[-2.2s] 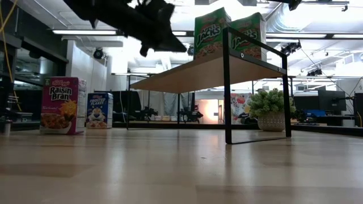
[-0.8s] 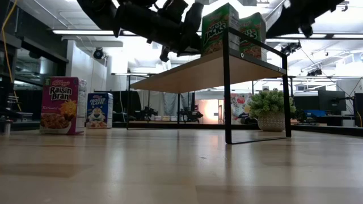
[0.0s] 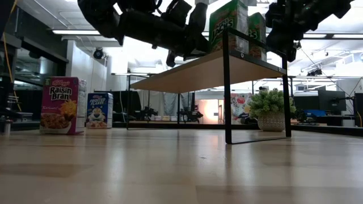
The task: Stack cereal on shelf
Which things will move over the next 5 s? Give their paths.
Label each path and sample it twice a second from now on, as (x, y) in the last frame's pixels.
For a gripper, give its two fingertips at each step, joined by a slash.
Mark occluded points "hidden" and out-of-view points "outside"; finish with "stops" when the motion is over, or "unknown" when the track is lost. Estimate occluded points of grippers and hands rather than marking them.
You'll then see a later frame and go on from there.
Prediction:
green Apple Jacks cereal box: (228, 29) (228, 29) (228, 29) (228, 29) (228, 29) (231, 31) (233, 33) stops
robot's left gripper: (217, 51)/(217, 51) (205, 46)/(205, 46) (199, 27)/(199, 27) (212, 33)/(212, 33) (217, 27)/(217, 27) (229, 31)/(229, 31) (227, 38)/(227, 38) (229, 34)/(229, 34) (205, 18)/(205, 18) outside (123, 44)/(125, 45)
robot's right gripper: (258, 51)/(258, 51) (256, 46)/(256, 46) (256, 45)/(256, 45) (256, 45)/(256, 45) (256, 45)/(256, 45) (256, 44)/(256, 44) (256, 43)/(256, 43) (256, 43)/(256, 43) (258, 41)/(258, 41) (261, 34)/(261, 34) (255, 34)/(255, 35)

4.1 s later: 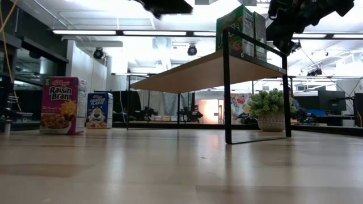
blue Frosted Flakes cereal box: (100, 111) (100, 111) (100, 111) (100, 111) (100, 111) (100, 111) (100, 111) (100, 111) (100, 111) (103, 106) (120, 65)
robot's left gripper: (192, 11)/(192, 11) (146, 2)/(146, 2) (118, 50)/(122, 51) (111, 74)/(114, 75) (109, 84)/(104, 84) (107, 92)/(100, 93) (105, 99)/(97, 100) (104, 100)/(97, 101) (103, 100)/(98, 101) (104, 96)/(101, 97) (120, 57)/(119, 60)
robot's right gripper: (259, 39)/(259, 39) (261, 35)/(261, 35) (253, 35)/(253, 36) (249, 42)/(250, 46) stops

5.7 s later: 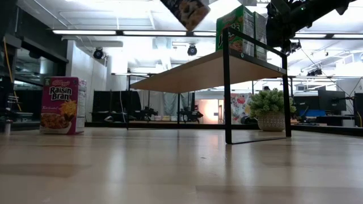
blue Frosted Flakes cereal box: (185, 6) (190, 16) (187, 29) (194, 48) (199, 46) (204, 50) stops
robot's left gripper: outside (183, 7)/(180, 7) (181, 19)/(176, 19) (192, 41)/(186, 44) (200, 38)/(191, 42) (204, 34)/(195, 41) (201, 31)/(192, 38) (166, 7)/(165, 2) (142, 29)/(140, 23) (134, 24)/(133, 18) (134, 27)/(133, 18)
robot's right gripper: (250, 44)/(252, 48) (250, 43)/(251, 47) (251, 46)/(252, 49) (252, 46)/(253, 49) (252, 46)/(253, 49) (252, 46)/(253, 49) (252, 46)/(253, 49) (252, 46)/(253, 49) (252, 46)/(253, 49) (242, 23)/(243, 27) outside

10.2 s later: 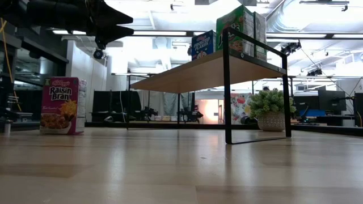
purple Raisin Bran cereal box: hidden hidden hidden hidden hidden hidden hidden hidden (190, 36) (188, 45) (187, 54)
robot's left gripper: (134, 31)/(132, 21) (134, 30)/(133, 20) (134, 30)/(133, 20) (134, 30)/(133, 20) (134, 29)/(132, 18) (134, 28)/(132, 18) (134, 28)/(132, 18) (134, 29)/(132, 18) (134, 23)/(132, 13) (134, 16)/(132, 7) (134, 16)/(132, 8)
robot's right gripper: outside outside outside outside outside outside outside outside (186, 2)/(192, 4) (184, 35)/(188, 38) (189, 45)/(194, 48)

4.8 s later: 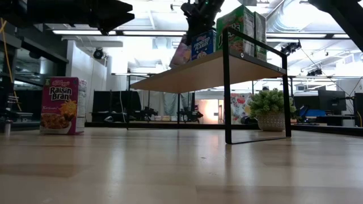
robot's right gripper: (187, 44)/(192, 47) (186, 43)/(191, 46) (184, 49)/(189, 52) (183, 49)/(188, 52) (183, 48)/(188, 51) (184, 49)/(189, 52) (183, 48)/(189, 52) (178, 45)/(188, 52) (181, 41)/(191, 48) (194, 44)/(202, 48) (197, 54)/(198, 54)

